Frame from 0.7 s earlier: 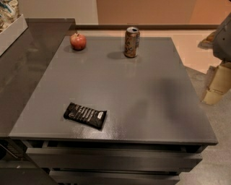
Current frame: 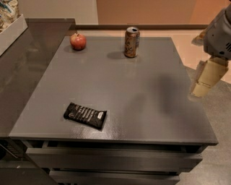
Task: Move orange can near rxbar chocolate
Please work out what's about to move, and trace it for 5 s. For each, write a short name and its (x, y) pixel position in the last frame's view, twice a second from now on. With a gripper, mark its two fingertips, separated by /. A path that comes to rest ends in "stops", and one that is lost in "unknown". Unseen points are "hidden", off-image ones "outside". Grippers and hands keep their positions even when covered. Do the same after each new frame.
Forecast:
robot gripper: (192, 98)/(193, 42) (176, 83)/(179, 44) (161, 69)/(165, 47) (148, 59)/(153, 47) (139, 54)/(144, 43) (132, 51)/(137, 40) (128, 50)/(133, 40) (124, 48)/(129, 39) (124, 46)/(128, 38) (125, 45)/(130, 38) (125, 50)/(130, 41)

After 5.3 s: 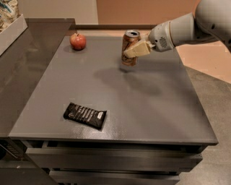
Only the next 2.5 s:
orange soda can: (131, 48) (124, 60) (115, 73) (108, 83) (104, 88) (102, 90)
robot gripper: (125, 54)/(129, 44) (119, 67)/(123, 55) (111, 81)/(115, 65) (104, 92)/(108, 74) (101, 97)/(105, 79) (99, 99)/(103, 81)

